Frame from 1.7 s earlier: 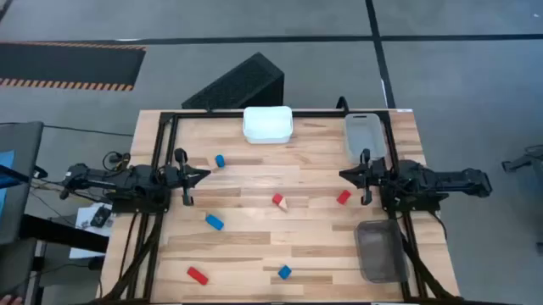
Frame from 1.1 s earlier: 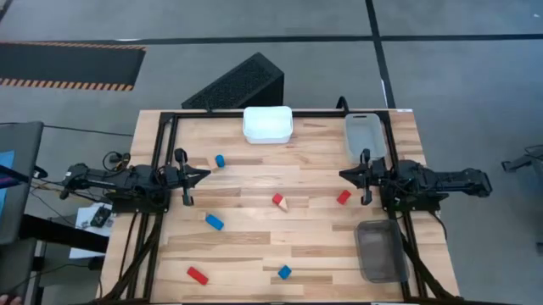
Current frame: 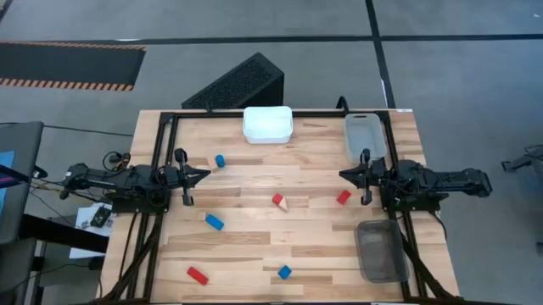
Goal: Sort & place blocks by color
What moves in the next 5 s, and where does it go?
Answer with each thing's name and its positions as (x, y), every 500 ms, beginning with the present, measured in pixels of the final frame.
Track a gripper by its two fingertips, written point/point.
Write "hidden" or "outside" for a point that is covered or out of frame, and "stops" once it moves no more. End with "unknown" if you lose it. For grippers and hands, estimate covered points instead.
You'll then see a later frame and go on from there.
robot's left gripper: (211, 172)/(211, 172) (211, 172)/(211, 172) (211, 172)/(211, 172) (202, 155)/(202, 155) (195, 142)/(195, 142) (203, 147)/(203, 147) (207, 151)/(207, 151) (205, 148)/(205, 148) (202, 143)/(202, 143) (205, 147)/(206, 149) (205, 149)/(209, 154)
robot's right gripper: (339, 174)/(339, 172) (339, 174)/(339, 172) (339, 174)/(339, 172) (339, 171)/(339, 168) (341, 160)/(341, 158) (347, 146)/(348, 144) (333, 158)/(334, 156) (315, 152)/(316, 149) (270, 159)/(275, 147) (238, 165)/(242, 152) (230, 159)/(234, 146)

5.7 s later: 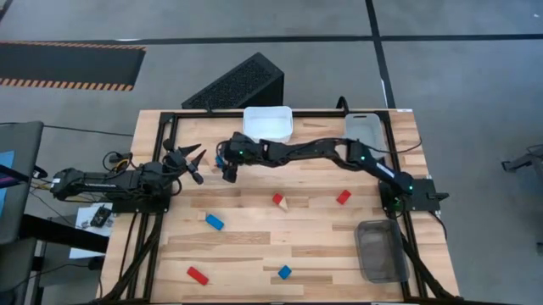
blue cylinder block: (220, 161) (219, 162) (220, 161) (221, 159) (225, 157) (247, 169) hidden hidden hidden (381, 231) hidden
robot's left gripper: (202, 145)/(206, 150) (202, 145)/(206, 150) (202, 145)/(206, 150) (202, 145)/(206, 150) (201, 145)/(206, 150) (207, 149)/(210, 155) (212, 159)/(214, 165) (212, 160)/(214, 166) (217, 159)/(218, 165) (223, 158)/(225, 165) (224, 152)/(227, 158)
robot's right gripper: (215, 164)/(220, 148) (216, 159)/(223, 146) (215, 165)/(221, 152) (219, 163)/(223, 156) (224, 162)/(226, 156) (249, 176)/(250, 170) (274, 180)/(275, 174) (303, 181)/(305, 175) (354, 200)/(359, 196) (373, 230)/(378, 225) (374, 241)/(379, 235)

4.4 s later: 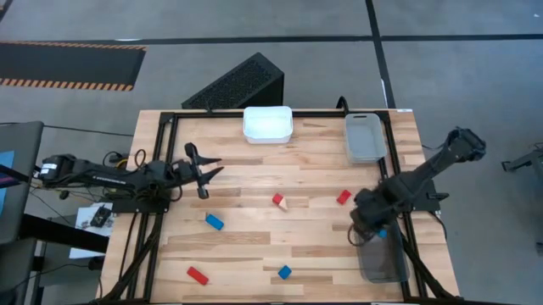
robot's left gripper: (222, 160)/(224, 166) (224, 153)/(226, 159) (227, 151)/(229, 157) (236, 152)/(238, 158) (238, 152)/(240, 158) (239, 154)/(242, 160) (255, 177)/(256, 184) (248, 176)/(251, 183) (250, 198)/(253, 204) (256, 200)/(258, 206) (256, 200)/(259, 206)
robot's right gripper: (374, 228)/(379, 223) (376, 240)/(381, 235) (369, 241)/(373, 236) (371, 240)/(380, 230) (360, 230)/(370, 219) (330, 193)/(338, 181) (299, 209)/(300, 193) (288, 207)/(289, 190) (292, 218)/(293, 201) (290, 234)/(292, 218) (286, 234)/(289, 219)

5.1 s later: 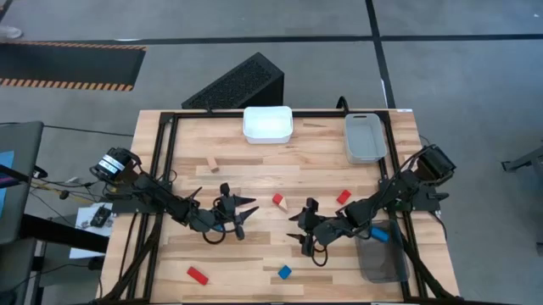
blue rectangular block: (215, 222) hidden (215, 222) (215, 222) (215, 222) (214, 222) (214, 222) (213, 224) (212, 225) (213, 225) (227, 219)
robot's left gripper: (256, 200)/(259, 206) (255, 204)/(257, 211) (236, 217)/(236, 226) (223, 198)/(226, 207) (215, 184)/(220, 192) (214, 184)/(219, 192) (213, 186)/(218, 194) (212, 182)/(218, 189) (212, 176)/(217, 184) stops
robot's right gripper: (287, 235)/(289, 220) (286, 234)/(288, 218) (285, 234)/(288, 218) (245, 230)/(248, 215) (224, 233)/(225, 215) (213, 232)/(217, 212) (219, 227)/(222, 214) (234, 222)/(234, 221) (217, 230)/(218, 217) (211, 232)/(218, 212) (219, 222)/(221, 216)

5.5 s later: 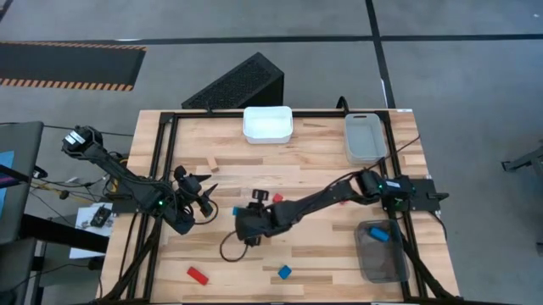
blue rectangular block: (242, 213) (273, 220) (304, 227) (352, 248) (382, 251) hidden hidden hidden hidden hidden (379, 254)
robot's left gripper: (212, 176)/(217, 183) (211, 173)/(217, 180) (211, 169)/(218, 176) (215, 168)/(221, 175) (215, 170)/(221, 176) (216, 171)/(222, 178) (216, 171)/(222, 178) (216, 171)/(222, 178) (218, 173)/(224, 180) (232, 188)/(237, 196) (235, 189)/(239, 197)
robot's right gripper: (246, 217)/(247, 210) (265, 221)/(267, 215) (298, 225)/(300, 218) (361, 255)/(363, 248) (395, 257)/(399, 251) (392, 259)/(395, 252) (387, 262)/(389, 250) (392, 260)/(395, 244) (366, 237)/(371, 221) (310, 243)/(310, 227) (291, 273)/(282, 258)

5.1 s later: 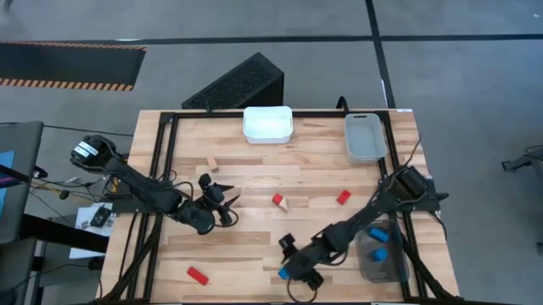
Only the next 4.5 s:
blue cylinder block: (378, 234) (378, 234) (378, 234) (379, 234) (379, 235) (379, 239) (381, 250) hidden hidden (374, 252)
blue rectangular block: (379, 254) (379, 254) (379, 254) (379, 255) (379, 255) (379, 261) (380, 269) hidden hidden (378, 271)
dark gray plastic container: (382, 251) (382, 251) (382, 251) (382, 251) (382, 251) (384, 259) (386, 268) stops
robot's right gripper: (290, 277)/(281, 263) (286, 279)/(276, 266) (290, 262)/(286, 256) (317, 234)/(315, 227) (357, 227)/(357, 220) (371, 239)/(372, 231) (379, 255)/(379, 247) (374, 261)/(375, 252) (369, 262)/(372, 247) (344, 243)/(346, 227)

